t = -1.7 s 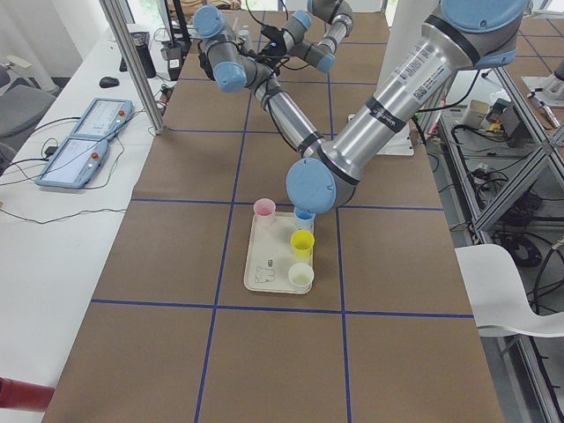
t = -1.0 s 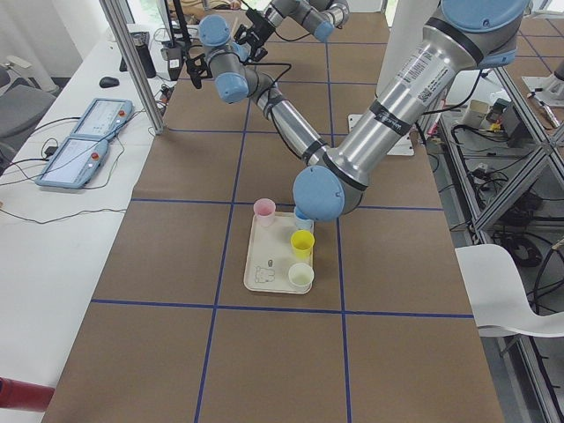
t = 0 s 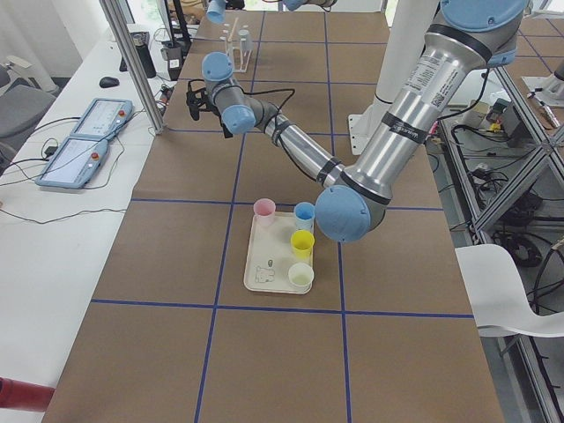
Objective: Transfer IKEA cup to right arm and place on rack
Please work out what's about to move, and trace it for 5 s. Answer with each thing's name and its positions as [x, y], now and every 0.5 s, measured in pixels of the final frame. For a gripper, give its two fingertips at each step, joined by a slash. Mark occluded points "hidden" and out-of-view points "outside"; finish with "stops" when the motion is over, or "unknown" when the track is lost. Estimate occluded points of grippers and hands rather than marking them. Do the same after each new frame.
light blue cup: [216, 11] [215, 14] [214, 16] [216, 20] [219, 25] [220, 27] [221, 28] [221, 30] [222, 32] [224, 36] [225, 37]
robot's right gripper: [223, 8]/[211, 1] outside [217, 0]/[206, 3] [217, 9]/[207, 13] [220, 9]/[210, 13] [221, 10]/[211, 14] [222, 12]/[212, 16] stops

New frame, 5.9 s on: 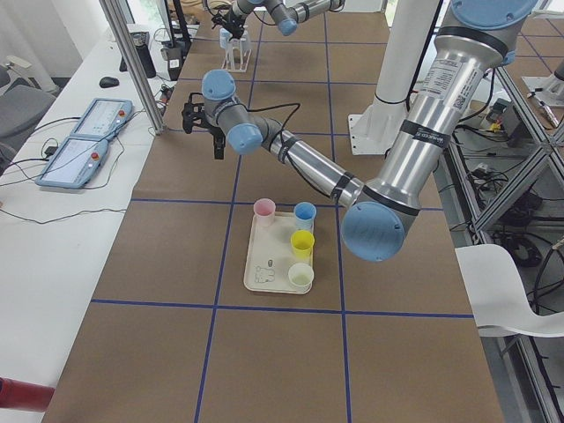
pink cup: [264, 211] [264, 211] [264, 211] [266, 212] [267, 213] [268, 213] [254, 187] [241, 163] hidden hidden hidden
robot's left gripper: [220, 155]/[221, 131] [223, 206]/[228, 183] [243, 225]/[249, 204] [253, 225]/[258, 205] [260, 226]/[263, 211] [267, 218]/[267, 217] [256, 208]/[256, 207] [242, 159]/[242, 159] [241, 109]/[241, 109] [250, 89]/[250, 89] [255, 88]/[255, 88]
robot's right gripper: [230, 38]/[214, 28] [239, 53]/[226, 40] [246, 66]/[237, 54] [253, 72]/[243, 60] [256, 74]/[246, 63] [256, 75]/[246, 63] [252, 76]/[241, 65] [250, 81]/[238, 69] [252, 96]/[239, 83] [261, 102]/[246, 91] [262, 99]/[246, 86]

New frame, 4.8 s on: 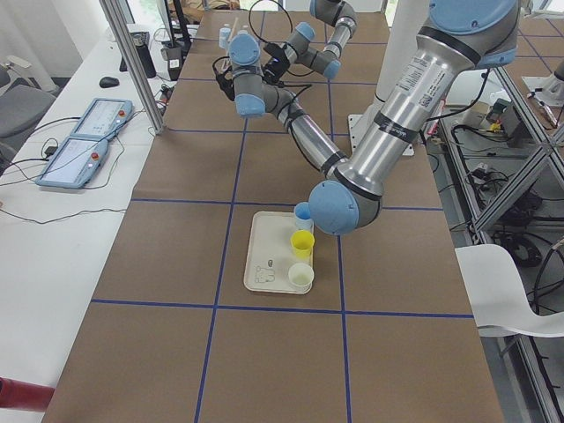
robot's left gripper: [254, 88]/[253, 88] [257, 87]/[256, 87] [259, 86]/[258, 86] [260, 86]/[259, 85] [262, 89]/[256, 78] [259, 98]/[248, 76] [253, 133]/[246, 110] [249, 150]/[243, 127] stops
robot's right gripper: [262, 100]/[247, 88] [261, 96]/[246, 83] [260, 95]/[246, 83] [259, 94]/[246, 82] [258, 94]/[247, 84] [256, 94]/[246, 83] [250, 78]/[240, 66] [245, 55]/[234, 45] [241, 33]/[230, 29] [240, 17]/[230, 20] [243, 13]/[233, 18]

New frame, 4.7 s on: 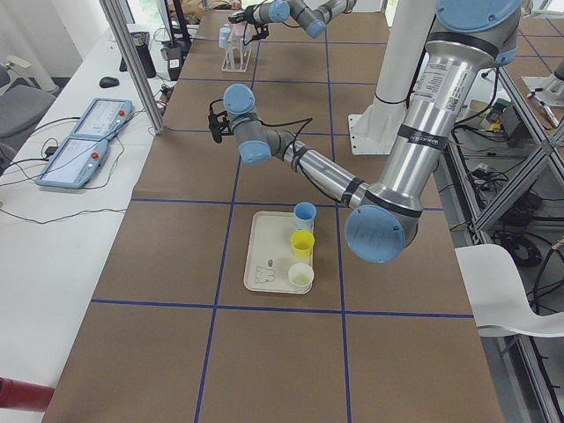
pink cup: [240, 28] [241, 27] [240, 30] [239, 33] [239, 35] [240, 38] [241, 41] [242, 44] stops
robot's left gripper: [249, 149]/[243, 126] [249, 149]/[244, 126] [250, 149]/[244, 125] [249, 148]/[244, 125] [249, 148]/[244, 125] [250, 148]/[244, 125] [250, 148]/[244, 125] [250, 148]/[244, 125] [250, 148]/[244, 124] [248, 147]/[242, 124] [239, 168]/[237, 143]
robot's right gripper: [240, 15]/[231, 19] [243, 14]/[234, 19] [241, 19]/[232, 23] [240, 21]/[231, 25] [240, 23]/[231, 27] [241, 26]/[232, 30] [243, 30]/[234, 34] [246, 34]/[233, 39] [245, 31]/[232, 36] [244, 27]/[231, 28] [250, 42]/[236, 32]

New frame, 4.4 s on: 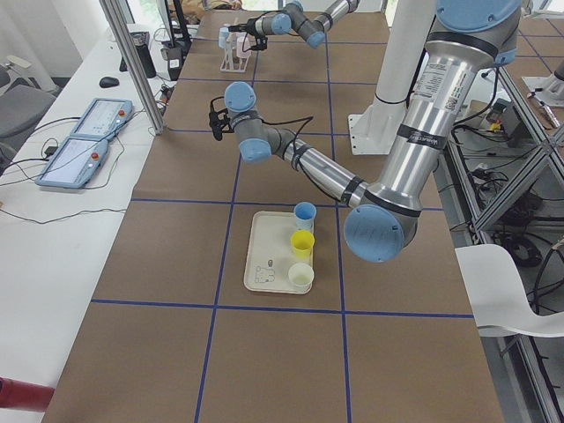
cream cup: [300, 278] [300, 278] [300, 278] hidden hidden hidden hidden [300, 278] [286, 259] [259, 224] [232, 189]
robot's left gripper: [249, 147]/[243, 124] [240, 162]/[237, 137] [242, 210]/[245, 185] [263, 271]/[269, 245] [291, 303]/[296, 275] [296, 306]/[300, 278] [296, 298]/[299, 271] [295, 289]/[296, 282] [295, 279]/[295, 279] [276, 273]/[276, 273] [233, 220]/[233, 220]
robot's right gripper: [244, 27]/[231, 28] [249, 39]/[235, 31] [253, 56]/[241, 41] [259, 66]/[249, 53] [265, 71]/[255, 59] [265, 71]/[255, 60] [265, 71]/[255, 60] [265, 71]/[255, 60] [266, 72]/[256, 60] [267, 75]/[256, 64] [263, 82]/[251, 72]

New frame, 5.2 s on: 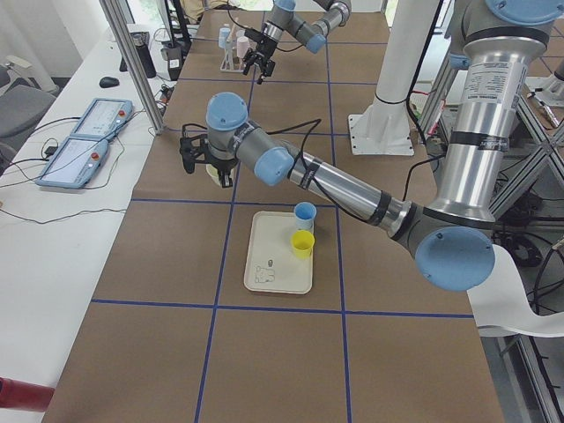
cream cup: [219, 172] hidden hidden hidden hidden hidden hidden hidden hidden hidden [240, 50]
robot's left gripper: [223, 183]/[223, 183] [225, 122]/[225, 122] [246, 97]/[245, 97] [256, 88]/[255, 87] [259, 86]/[259, 86] [264, 85]/[264, 85] [266, 82]/[266, 81] [266, 81]/[266, 81] [267, 82]/[264, 76] [262, 96]/[252, 74] [247, 131]/[241, 108]
robot's right gripper: [260, 84]/[247, 75] [260, 88]/[246, 79] [268, 89]/[251, 79] [271, 90]/[254, 79] [272, 90]/[255, 78] [273, 89]/[256, 76] [273, 89]/[257, 77] [270, 88]/[257, 78] [270, 90]/[258, 79] [262, 88]/[251, 77] [249, 66]/[239, 54]

